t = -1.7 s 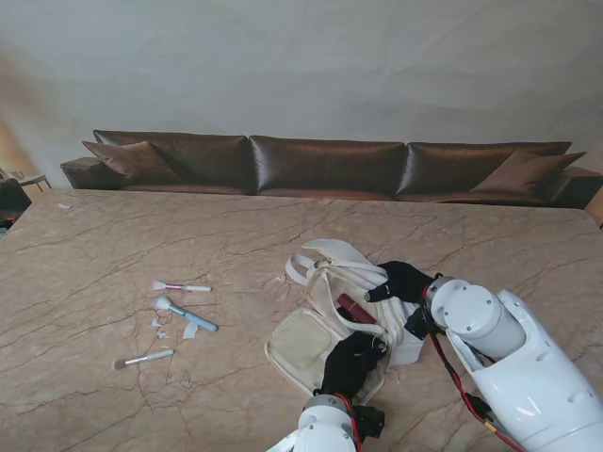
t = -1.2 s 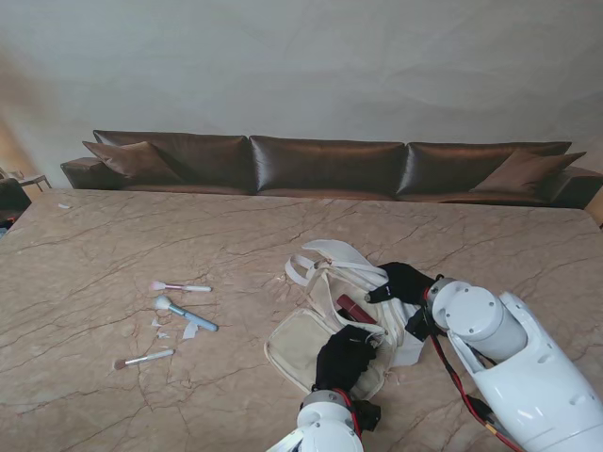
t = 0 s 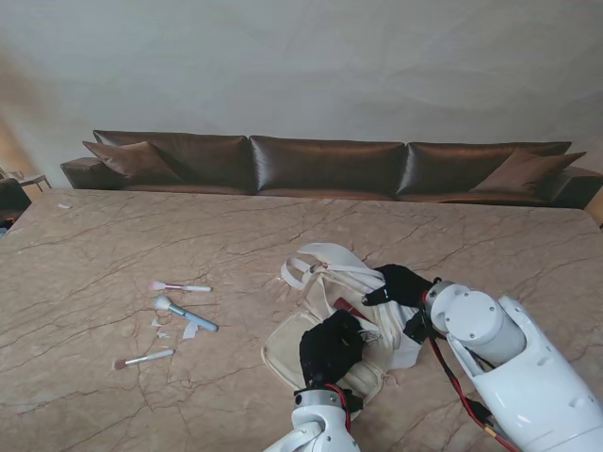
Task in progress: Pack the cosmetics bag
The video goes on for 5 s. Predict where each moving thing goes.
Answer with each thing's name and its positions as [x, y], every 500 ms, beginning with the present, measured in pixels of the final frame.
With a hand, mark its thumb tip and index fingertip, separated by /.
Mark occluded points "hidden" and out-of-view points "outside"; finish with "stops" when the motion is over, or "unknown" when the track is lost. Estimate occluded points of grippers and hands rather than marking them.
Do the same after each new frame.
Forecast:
left hand: [363, 339]/[358, 323] [366, 340]/[366, 327] [369, 341]/[371, 328] [372, 340]/[372, 328] [376, 342]/[377, 325] [372, 332]/[375, 322] [369, 323]/[372, 314] [369, 322]/[373, 314] [367, 320]/[370, 312] stops
right hand: [364, 300]/[371, 270] [363, 300]/[371, 270] [363, 300]/[371, 270] [363, 300]/[371, 270] [363, 299]/[371, 270] [363, 299]/[372, 270] [362, 298]/[372, 270] [361, 293]/[375, 270] [371, 300]/[371, 274] [375, 348]/[383, 295] [369, 356]/[397, 291]

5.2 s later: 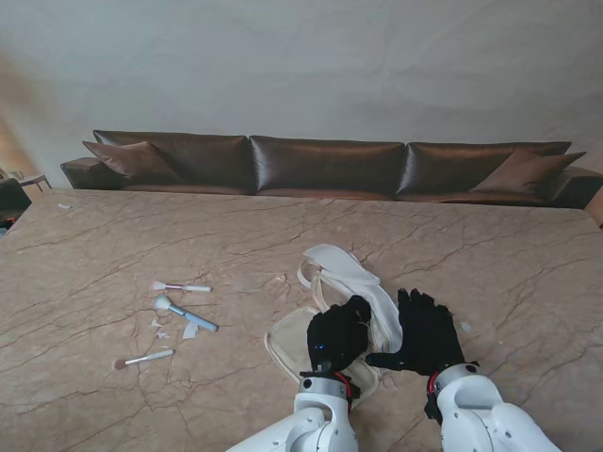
white cosmetics bag: [337, 325] [337, 325] [338, 324] [340, 323] [344, 323] [349, 324] [351, 325] [347, 321] [344, 323] stops
left hand: [366, 323]/[368, 315] [365, 322]/[368, 313] [361, 316]/[363, 307] [356, 311]/[358, 302] [343, 300]/[345, 290] [328, 287]/[330, 277] [309, 275]/[311, 265] [297, 268]/[299, 258] [293, 271]/[296, 260] [292, 275]/[295, 265] [294, 276]/[297, 266]
right hand: [367, 359]/[402, 290] [372, 349]/[398, 289] [378, 340]/[395, 294] [384, 331]/[392, 299] [392, 332]/[397, 301] [400, 334]/[404, 302] [402, 331]/[401, 299] [398, 324]/[393, 287] [387, 329]/[387, 280] [375, 336]/[380, 273] [354, 321]/[358, 260]

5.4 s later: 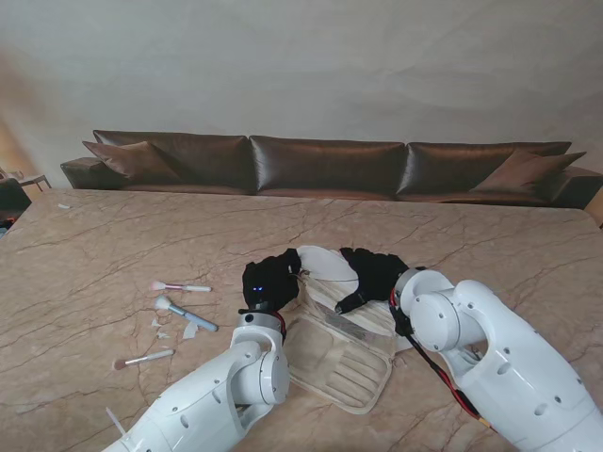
white cosmetics bag: [343, 328] [341, 329] [337, 329] [333, 327] [328, 324] [327, 319] [331, 315] [334, 310] stops
dark red lipstick: hidden hidden [336, 314] [331, 310] [326, 306] [324, 300] [331, 297] [334, 292] stops
left hand: [296, 277]/[299, 266] [296, 280]/[295, 269] [294, 284]/[290, 268] [288, 287]/[281, 261] [282, 288]/[274, 257] [281, 282]/[275, 261] [284, 291]/[271, 263] [249, 291]/[242, 262] [198, 289]/[204, 268] [185, 287]/[192, 266] [180, 289]/[185, 273]
right hand: [337, 309]/[340, 250] [346, 304]/[340, 255] [350, 299]/[338, 258] [345, 291]/[335, 255] [341, 284]/[332, 252] [339, 280]/[331, 248] [347, 278]/[339, 248] [350, 273]/[342, 243] stops

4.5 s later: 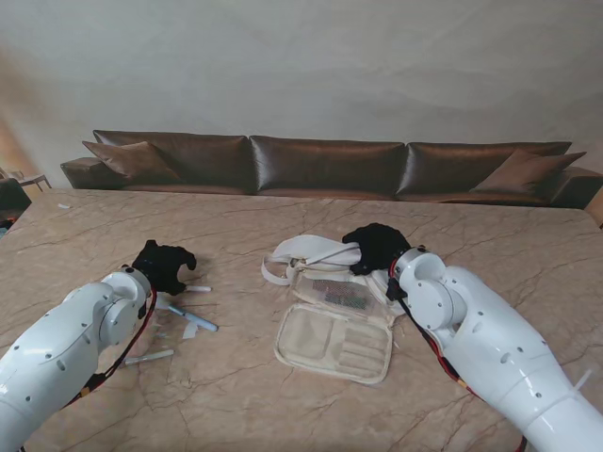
pink and white makeup brush: [181, 287] [181, 287] [183, 283] [185, 283] [188, 282] [190, 281] [190, 282] [190, 284] [192, 285] stops
left hand: [185, 287]/[192, 266] [180, 289]/[185, 273] [182, 287]/[184, 277] [184, 286]/[186, 276] [186, 285]/[187, 276] [188, 284]/[189, 275] [189, 286]/[193, 275] [189, 287]/[196, 275] [190, 288]/[198, 276] stops

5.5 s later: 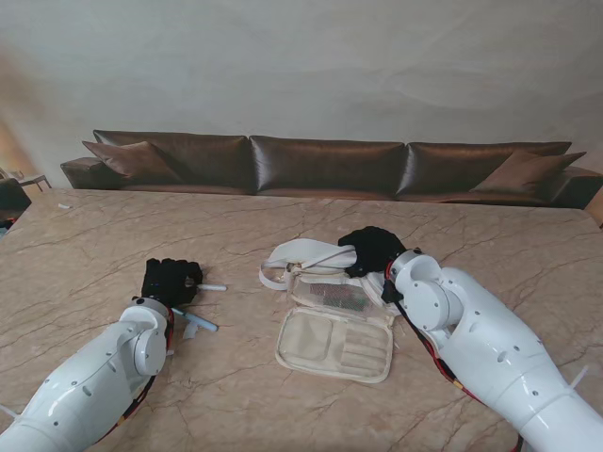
white cosmetics bag: [334, 309] [334, 309] [334, 309] [333, 309] [333, 309] [332, 308] [330, 308] [327, 308] [325, 308] stops
dark red lipstick: [333, 292] [332, 292] [332, 293] [331, 293] [331, 292] [330, 291] [328, 291] [326, 290] [324, 290] [320, 291] [318, 291]
pink and white makeup brush: [197, 286] [196, 287] [195, 289] [197, 287] [202, 296] [224, 311] [252, 323] [274, 326] [296, 329] [301, 331] [305, 331]
left hand: [195, 289]/[199, 281] [194, 290]/[199, 282] [193, 292]/[197, 283] [192, 289]/[197, 282] [197, 298]/[202, 289] [219, 314]/[223, 305] [245, 326]/[250, 317] [267, 328]/[273, 320] [289, 330]/[295, 322] [297, 331]/[302, 323] [304, 332]/[309, 324]
right hand: [346, 272]/[338, 243] [345, 272]/[338, 243] [345, 273]/[337, 243] [343, 273]/[335, 243] [343, 272]/[335, 243] [342, 271]/[334, 242] [340, 270]/[334, 241] [338, 270]/[332, 241] [336, 270]/[330, 241] [333, 271]/[326, 242] [332, 271]/[324, 242]

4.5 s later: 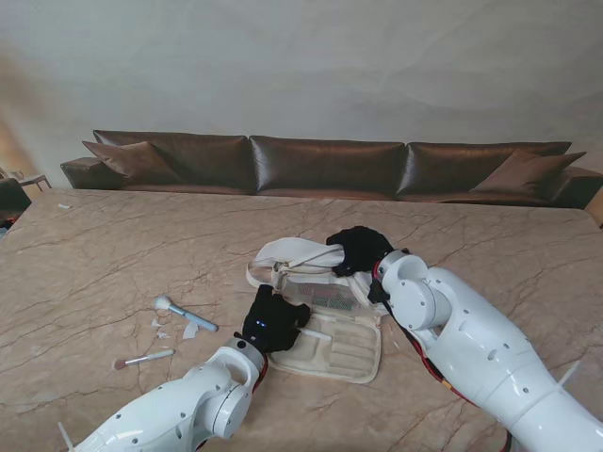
pink and white makeup brush: [301, 331] [305, 331] [316, 334] [329, 337] stops
left hand: [297, 331]/[302, 323] [304, 332]/[309, 324] [317, 337]/[323, 328] [336, 344]/[340, 332] [346, 348]/[348, 329] [304, 325]/[305, 307] [252, 310]/[254, 295] [210, 306]/[216, 291] [176, 305]/[185, 289] [176, 316]/[185, 300] [184, 311]/[189, 300]

